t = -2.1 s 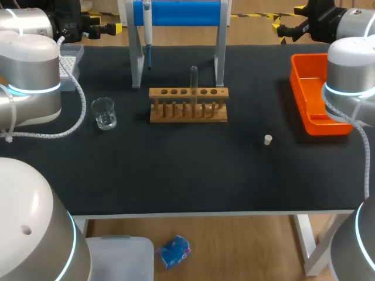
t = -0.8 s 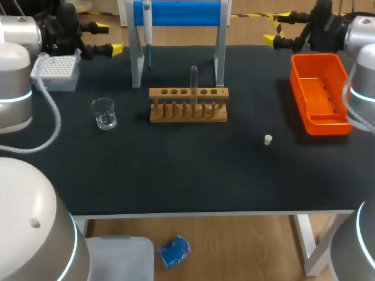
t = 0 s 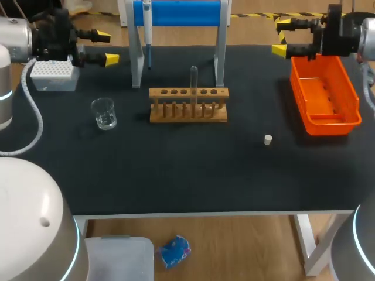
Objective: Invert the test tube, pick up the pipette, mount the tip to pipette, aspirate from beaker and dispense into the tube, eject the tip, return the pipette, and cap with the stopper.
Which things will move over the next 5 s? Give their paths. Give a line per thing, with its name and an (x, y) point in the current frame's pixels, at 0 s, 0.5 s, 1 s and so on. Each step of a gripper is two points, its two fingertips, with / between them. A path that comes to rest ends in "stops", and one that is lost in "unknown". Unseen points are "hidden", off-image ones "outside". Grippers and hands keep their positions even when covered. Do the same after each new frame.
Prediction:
glass test tube: (194, 92) (194, 92) (194, 92) (194, 92) (194, 92) (194, 92) (193, 91) (193, 90) (193, 88) (194, 84) (197, 78)
robot's left gripper: (112, 39)/(118, 56) (131, 64)/(137, 82) (140, 69)/(146, 87) (152, 71)/(159, 89) (158, 74)/(165, 91) (158, 74)/(165, 91) (158, 74)/(165, 92) (158, 74)/(165, 92) (158, 74)/(165, 92) (158, 74)/(165, 92) (158, 71)/(165, 89)
robot's right gripper: (270, 48)/(273, 28) (249, 79)/(249, 61) (241, 82)/(237, 64) (225, 89)/(220, 69) (204, 89)/(199, 69) (191, 86)/(186, 70) (187, 85)/(183, 75) (184, 82)/(182, 78) (186, 79)/(185, 75) (187, 74)/(185, 70) (189, 66)/(187, 61)

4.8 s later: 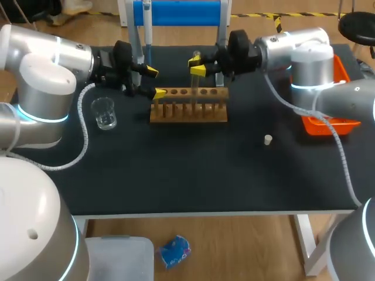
glass test tube: (195, 81) (201, 74) (206, 74) (214, 74) (214, 77) (213, 83) (208, 89) (200, 92) (192, 94) stops
robot's left gripper: (158, 74)/(165, 92) (163, 63)/(168, 89) (162, 65)/(167, 95) (171, 63)/(174, 96) (170, 68)/(173, 97) (168, 74)/(168, 98) (177, 83)/(176, 107) (189, 90)/(187, 114) (199, 96)/(196, 118) (199, 101)/(198, 112) (200, 104)/(198, 111)
robot's right gripper: (189, 70)/(187, 65) (195, 59)/(193, 56) (199, 56)/(196, 55) (207, 51)/(204, 53) (206, 52)/(204, 57) (204, 61)/(203, 66) (202, 66)/(201, 71) (192, 72)/(191, 77) (182, 74)/(181, 79) stops

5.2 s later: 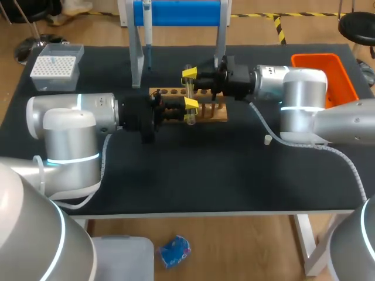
glass test tube: (190, 95) (180, 86) (172, 79) (167, 73) (174, 63) (188, 70) (189, 66) (191, 65) (193, 66) stops
robot's left gripper: (198, 107)/(197, 112) (191, 96)/(191, 101) (178, 76)/(179, 83) (174, 68)/(176, 76) (179, 50)/(181, 57) (194, 52)/(195, 57) (193, 45)/(194, 51) (197, 43)/(199, 48) (201, 46)/(203, 51) (201, 49)/(203, 54) (200, 51)/(202, 55)
robot's right gripper: (180, 75)/(179, 80) (186, 69)/(183, 85) (207, 63)/(201, 71) (210, 71)/(203, 64) (221, 83)/(217, 68) (224, 95)/(221, 73) (227, 98)/(224, 76) (228, 100)/(224, 79) stops

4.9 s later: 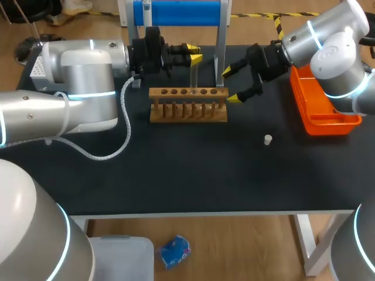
glass test tube: (194, 68) (194, 70) (194, 72) (194, 76) (194, 79) (194, 83) (194, 85) stops
robot's left gripper: (200, 51)/(202, 55) (200, 52)/(201, 57) (200, 55)/(202, 59) (199, 59)/(201, 64) (200, 63)/(201, 67) (199, 67)/(201, 71) (196, 67)/(199, 73) (167, 54)/(179, 71) (128, 50)/(146, 67) (121, 51)/(142, 68) (80, 49)/(105, 59)
robot's right gripper: (227, 100)/(222, 79) (227, 100)/(222, 79) (227, 100)/(222, 79) (227, 100)/(222, 79) (226, 100)/(222, 79) (226, 100)/(222, 79) (226, 100)/(222, 79) (226, 100)/(222, 79) (226, 100)/(222, 79) (226, 100)/(221, 79) (235, 99)/(230, 77)

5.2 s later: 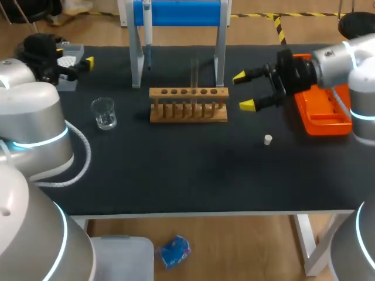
robot's left gripper: (64, 52)/(90, 59) (45, 55)/(71, 57) (45, 55)/(70, 57) (35, 56)/(60, 62) (37, 51)/(60, 55) (39, 49)/(61, 53) (45, 52)/(63, 57) (48, 57)/(58, 60) (51, 57)/(59, 60) (52, 58)/(58, 60) (48, 55)/(57, 58)
robot's right gripper: (238, 106)/(231, 84) (238, 137)/(230, 113) (238, 141)/(231, 116) stops

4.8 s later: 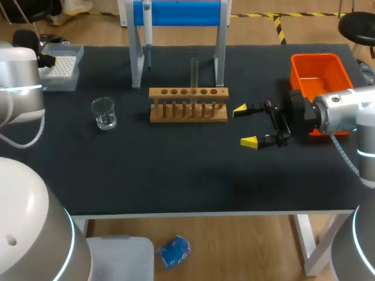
blue pipette tip: (54, 64) (54, 64) (54, 64) (53, 62) (52, 59) (56, 54) (70, 52) (105, 70) (114, 80) (135, 91) (160, 104)
robot's left gripper: (50, 57)/(56, 59) (50, 56)/(58, 59) (53, 58)/(55, 59) (52, 57)/(54, 58) (51, 52)/(52, 53) (47, 43)/(49, 43) (64, 39)/(66, 40) (105, 60)/(106, 61) (116, 71)/(116, 73) (126, 76)/(126, 78) (168, 99)/(169, 100)
robot's right gripper: (238, 141)/(231, 116) (238, 141)/(231, 116) (238, 141)/(231, 116) (238, 141)/(231, 116) (238, 141)/(231, 116) (238, 141)/(231, 116) (238, 141)/(231, 116) (238, 141)/(231, 116) (238, 141)/(231, 116) (236, 144)/(229, 119) (226, 145)/(218, 121)

